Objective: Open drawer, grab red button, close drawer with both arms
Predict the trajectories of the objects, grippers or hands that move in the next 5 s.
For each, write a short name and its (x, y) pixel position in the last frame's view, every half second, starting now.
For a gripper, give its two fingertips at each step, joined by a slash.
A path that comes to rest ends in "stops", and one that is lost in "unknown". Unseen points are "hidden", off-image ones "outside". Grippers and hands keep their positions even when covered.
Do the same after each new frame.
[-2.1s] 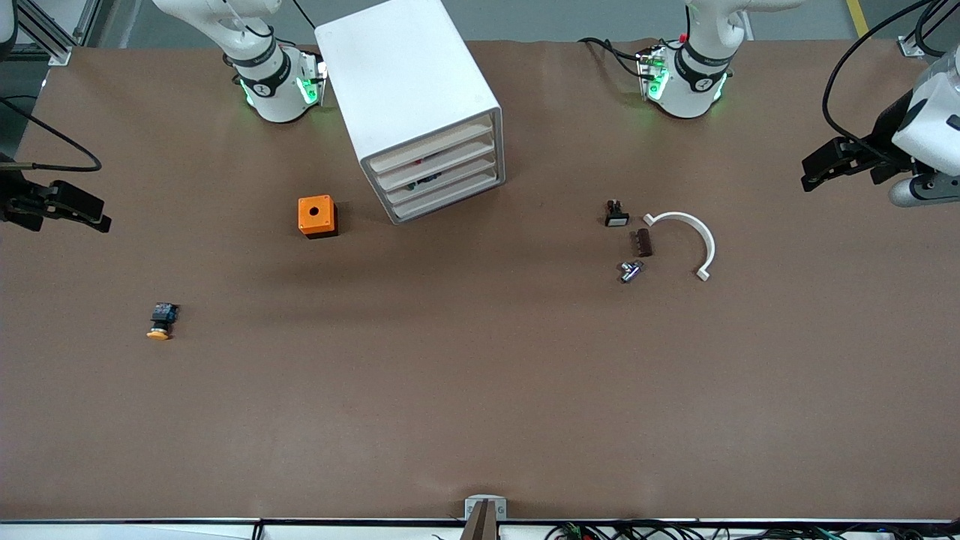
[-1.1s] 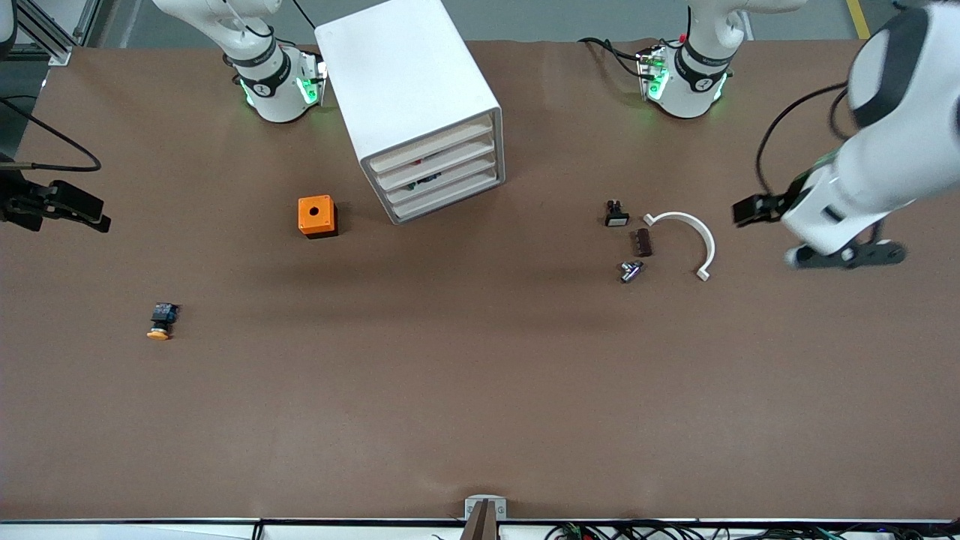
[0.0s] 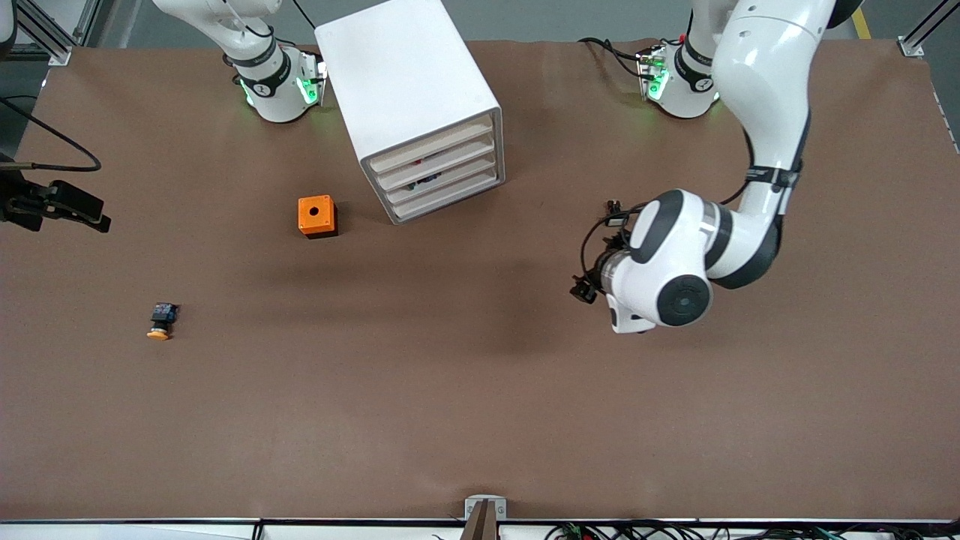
white drawer: (420, 132) (420, 132) (420, 132) (420, 132) (420, 132) (421, 134) (427, 145) (442, 173) (446, 183) stops
red button with black body: hidden hidden hidden hidden hidden hidden (436, 166) (455, 196) (458, 206) stops
robot's left gripper: (579, 278)/(607, 244) (517, 243)/(528, 203) (488, 220)/(485, 183) (473, 188)/(467, 158) (462, 171)/(458, 150) (455, 159)/(454, 153) (460, 171)/(460, 167) (484, 212)/(483, 207) (496, 241)/(493, 218) (564, 299)/(564, 258) (632, 326)/(644, 282)
robot's right gripper: (43, 225)/(106, 226) (43, 225)/(106, 226) (43, 225)/(106, 226) (43, 225)/(106, 226) (43, 225)/(106, 226) (43, 225)/(106, 226) (49, 226)/(112, 226) (110, 229)/(170, 234) (202, 240)/(258, 248) (321, 210)/(368, 233) (393, 202)/(428, 235)

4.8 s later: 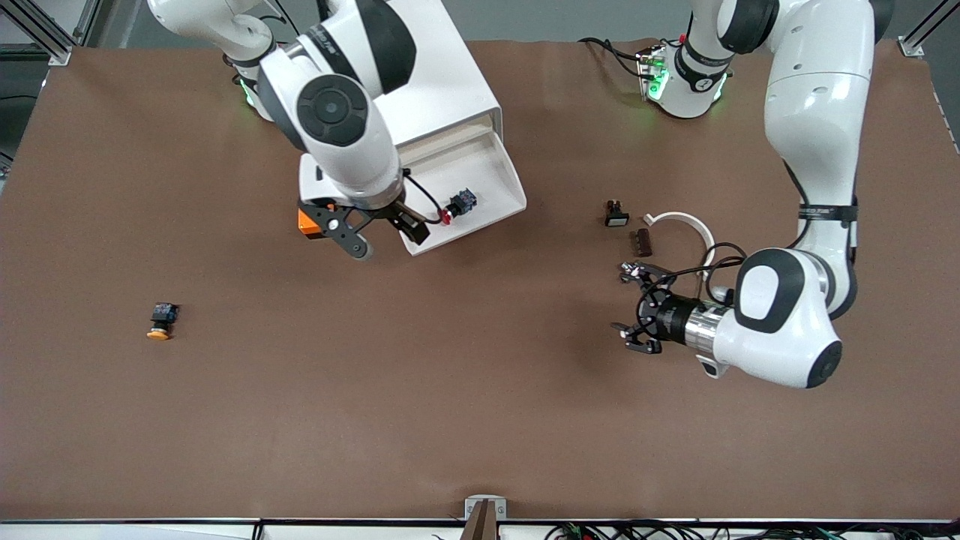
red button with black body: (458, 206) (458, 206) (458, 206) (458, 206) (458, 206) (458, 206) (458, 206) (437, 207) (353, 242) (249, 282) (200, 319)
robot's left gripper: (615, 322)/(623, 277) (666, 338)/(683, 295) (689, 335)/(716, 296) (697, 335)/(736, 304) (695, 337)/(735, 307) (689, 336)/(729, 307) (687, 335)/(728, 306) (687, 335)/(727, 306) (679, 333)/(720, 305) (644, 333)/(686, 309) (524, 300)/(566, 290)
robot's right gripper: (376, 202)/(414, 234) (413, 205)/(446, 236) (427, 192)/(460, 222) (429, 191)/(461, 220) (436, 189)/(468, 217) (440, 192)/(469, 217) (447, 199)/(462, 212) (438, 195)/(453, 209) (347, 230)/(367, 242) (226, 278)/(250, 283) (185, 322)/(207, 323)

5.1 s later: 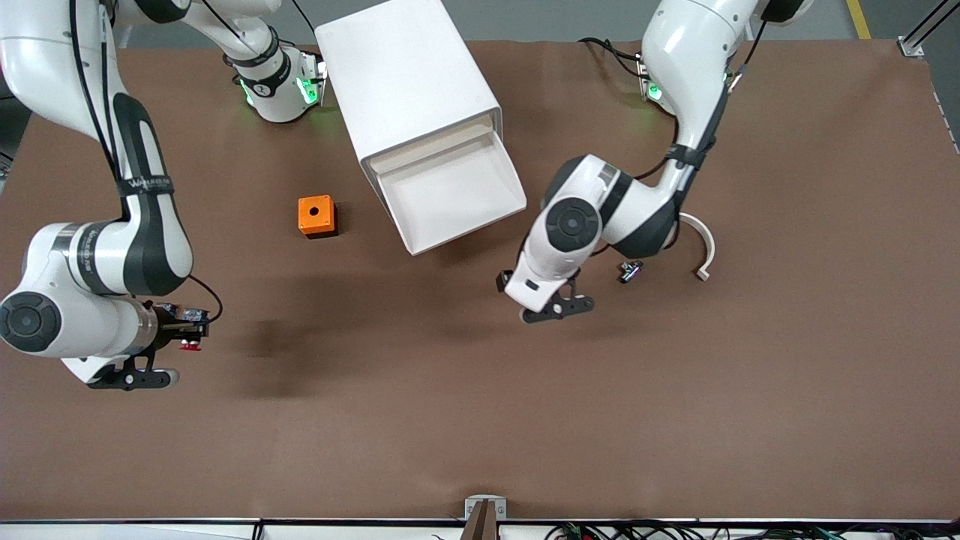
white drawer: (446, 183) (446, 183) (429, 152) (420, 133) stops
red button with black body: (192, 328) (179, 346) (203, 336) (211, 329) stops
robot's left gripper: (509, 286)/(551, 277) (483, 243)/(524, 238) (462, 205)/(503, 201) (452, 181)/(492, 179) (456, 193)/(496, 187) (568, 295)/(610, 277) (724, 298)/(773, 282) (757, 254)/(813, 242) (777, 188)/(840, 180) (794, 176)/(858, 168) (803, 176)/(867, 169)
robot's right gripper: (180, 332)/(202, 331) (167, 349)/(188, 348) (191, 337)/(211, 336) (198, 332)/(218, 331) (198, 329)/(220, 327) (175, 331)/(218, 328) (143, 314)/(195, 310) (108, 274)/(166, 270) (100, 238)/(157, 234) (65, 224)/(128, 221) (46, 220)/(110, 217)

